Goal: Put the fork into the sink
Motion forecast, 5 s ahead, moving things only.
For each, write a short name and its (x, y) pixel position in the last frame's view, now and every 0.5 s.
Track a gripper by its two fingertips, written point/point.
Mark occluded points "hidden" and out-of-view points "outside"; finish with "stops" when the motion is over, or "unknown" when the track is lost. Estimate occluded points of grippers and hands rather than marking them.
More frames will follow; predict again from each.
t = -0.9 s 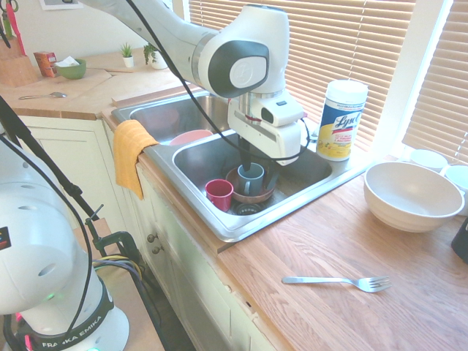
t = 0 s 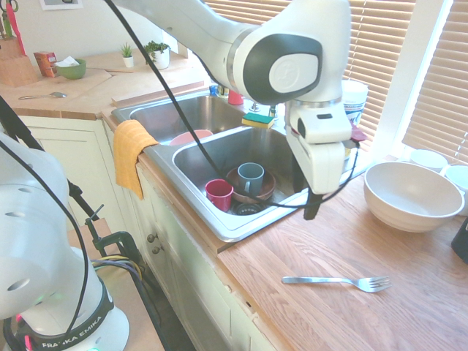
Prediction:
silver fork: (337, 283) (337, 283) (337, 283) (337, 283) (337, 283) (337, 283) (337, 280) (322, 243) (302, 194) (283, 145) (274, 178)
gripper: (309, 213)/(298, 188) (335, 255)/(330, 222) (336, 293)/(328, 255) (335, 298)/(326, 259) (337, 295)/(328, 261) (339, 286)/(332, 265) (336, 278)/(334, 273) (351, 261)/(351, 261) (343, 158)/(343, 158) (286, 142)/(286, 142) (275, 180)/(275, 180)

